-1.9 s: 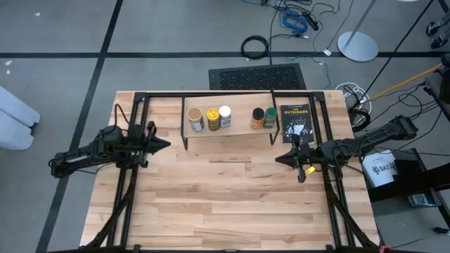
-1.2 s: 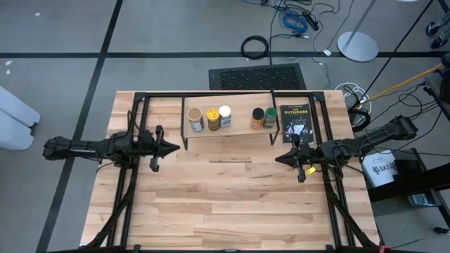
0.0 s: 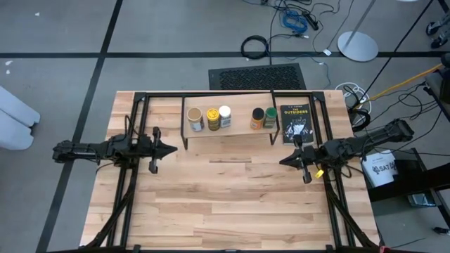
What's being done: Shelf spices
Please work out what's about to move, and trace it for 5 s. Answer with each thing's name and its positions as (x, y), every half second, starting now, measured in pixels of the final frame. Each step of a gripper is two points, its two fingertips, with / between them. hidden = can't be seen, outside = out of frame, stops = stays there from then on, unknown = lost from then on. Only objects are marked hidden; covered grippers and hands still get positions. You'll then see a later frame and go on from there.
robot's right gripper: (279, 163)/(279, 163) (280, 163)/(280, 163) (283, 163)/(283, 163) (285, 163)/(285, 163) (285, 159)/(285, 159) (283, 152)/(283, 152) stops

